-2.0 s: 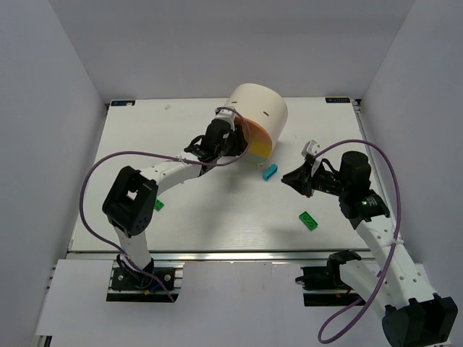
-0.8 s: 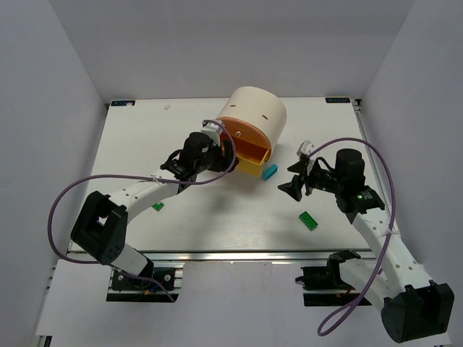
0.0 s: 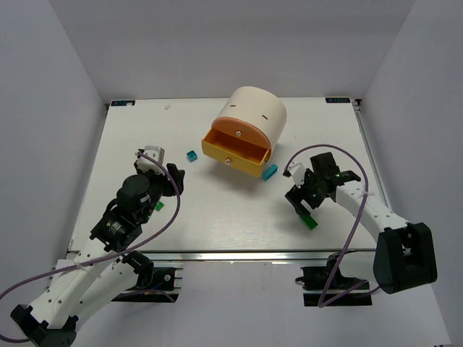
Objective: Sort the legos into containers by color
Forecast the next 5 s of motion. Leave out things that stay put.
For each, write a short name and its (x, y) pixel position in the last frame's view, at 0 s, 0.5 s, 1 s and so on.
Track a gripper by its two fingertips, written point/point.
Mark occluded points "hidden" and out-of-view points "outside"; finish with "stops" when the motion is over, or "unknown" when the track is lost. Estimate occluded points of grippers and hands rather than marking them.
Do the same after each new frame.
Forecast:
long green lego brick: (308, 220) (308, 220) (279, 179) (255, 145) (252, 155) stops
small green lego brick: (157, 205) (157, 205) (157, 205) (157, 205) (157, 205) (157, 205) (157, 205) (157, 205) (170, 193) (195, 160) (218, 130)
robot's left gripper: (164, 168)/(183, 170) (158, 170)/(178, 172) (152, 171)/(175, 172) (150, 175)/(174, 174) (147, 177)/(171, 175) (159, 186)/(166, 185) (149, 203)/(166, 190) (151, 207)/(158, 199) (170, 187)/(177, 183) (206, 141)/(211, 142) (216, 130)/(222, 131)
robot's right gripper: (297, 212)/(310, 196) (302, 226)/(311, 215) (294, 214)/(297, 207) (249, 147)/(253, 139) (244, 145)/(254, 133) (273, 159)/(273, 159) (279, 173)/(291, 162) (284, 170)/(296, 159) (287, 169)/(299, 159) (290, 169)/(302, 159) (295, 167)/(308, 158)

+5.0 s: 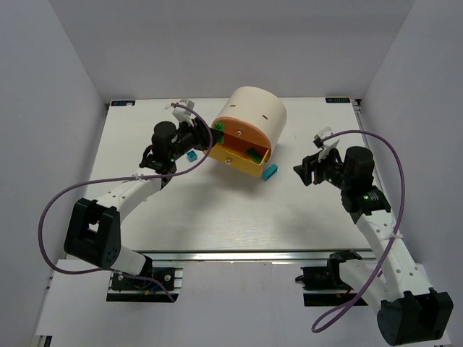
small green lego brick: (218, 131) (225, 144) (229, 147) stops
small green lego brick: hidden hidden hidden hidden (371, 211) hidden hidden hidden hidden hidden (242, 155)
robot's left gripper: (217, 131)/(222, 132) (215, 125)/(225, 126) (213, 124)/(214, 124) (180, 141)/(201, 152) (179, 141)/(201, 154) (180, 142)/(202, 155) (179, 142)/(202, 154) (181, 144)/(203, 155) (181, 147)/(203, 157) stops
robot's right gripper: (294, 167)/(307, 158) (297, 167)/(310, 158) (307, 164)/(323, 156) (340, 196)/(362, 187) (358, 206)/(376, 194) (365, 211)/(381, 201) (368, 213)/(375, 208) (302, 167)/(307, 160) (250, 151)/(255, 144) (247, 144)/(254, 137) (245, 147)/(245, 146)

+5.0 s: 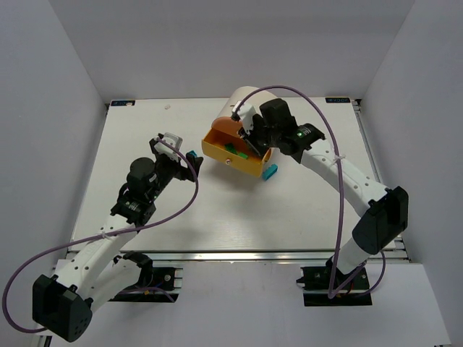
yellow drawer: (236, 153) (237, 151) (242, 144) stops
robot's left gripper: (180, 147)/(202, 157) (173, 145)/(197, 154) (172, 145)/(195, 153) (194, 151)/(195, 152) (219, 167)/(230, 174) (224, 163)/(232, 164) (232, 156)/(243, 156) (237, 158)/(243, 158) (235, 164)/(239, 164) (228, 166)/(241, 168) (214, 154)/(228, 157)
robot's right gripper: (246, 146)/(248, 144) (236, 175)/(236, 175) (247, 148)/(247, 148) (245, 160)/(245, 160) (294, 163)/(294, 163) (295, 163)/(297, 162) (296, 164)/(298, 162) (296, 164)/(298, 162) (294, 166)/(298, 164) (287, 176)/(297, 166) (287, 198)/(290, 176)

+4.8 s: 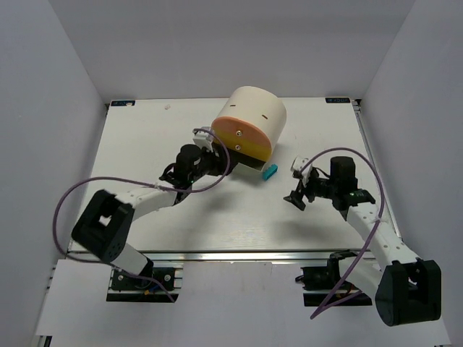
long teal lego brick: (270, 172) (270, 172) (270, 172) hidden hidden hidden (248, 172) hidden hidden hidden hidden
robot's left gripper: (223, 159)/(236, 161) (180, 153)/(202, 159) (170, 155)/(194, 161) (169, 154)/(193, 161) (168, 154)/(192, 160) (168, 154)/(192, 160) (168, 155)/(192, 161) (166, 155)/(190, 160) (166, 155)/(190, 160) (166, 155)/(190, 160) (184, 162)/(184, 162)
robot's right gripper: (283, 197)/(292, 176) (286, 189)/(284, 170) (279, 186)/(273, 170) (275, 178)/(270, 164) (273, 173)/(269, 165) (276, 185)/(272, 179) (256, 175)/(256, 168) (248, 157)/(251, 151) (250, 158)/(254, 151) (250, 160)/(255, 151) (248, 163)/(256, 148)

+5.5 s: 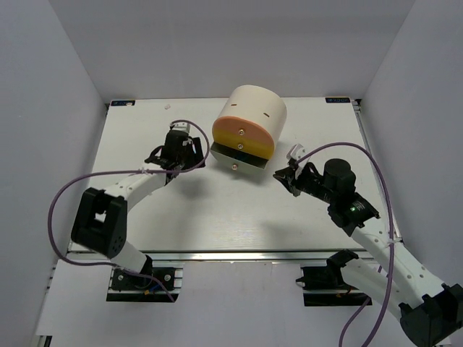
small teal lego brick: hidden (192, 155) (192, 155) (192, 155) hidden hidden (217, 136) (218, 139) hidden hidden hidden
robot's left gripper: (185, 162)/(203, 160) (185, 151)/(201, 145) (185, 158)/(198, 153) (188, 156)/(195, 153) (190, 146)/(197, 144) (210, 137)/(216, 137) (213, 139)/(219, 138) (213, 141)/(220, 140) (213, 139)/(221, 137) (200, 132)/(202, 132) (183, 152)/(198, 156)
robot's right gripper: (273, 174)/(274, 172) (275, 175)/(277, 172) (276, 175)/(278, 172) (278, 173)/(280, 170) (278, 173)/(280, 171) (278, 173)/(280, 171) (279, 173)/(281, 171) (278, 173)/(281, 170) (277, 175)/(280, 171) (269, 193)/(269, 193) (252, 180)/(252, 180)

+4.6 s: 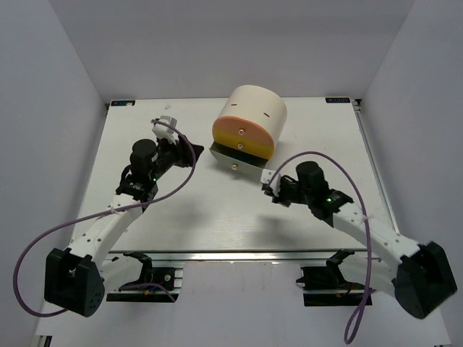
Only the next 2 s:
robot's left gripper: (191, 144)/(202, 147) (179, 150)/(195, 154) (173, 147)/(190, 151) (170, 146)/(191, 150) (180, 148)/(201, 157)
robot's right gripper: (264, 193)/(264, 193) (249, 171)/(249, 171) (250, 159)/(250, 159) (244, 177)/(249, 162) (262, 184)/(280, 166)

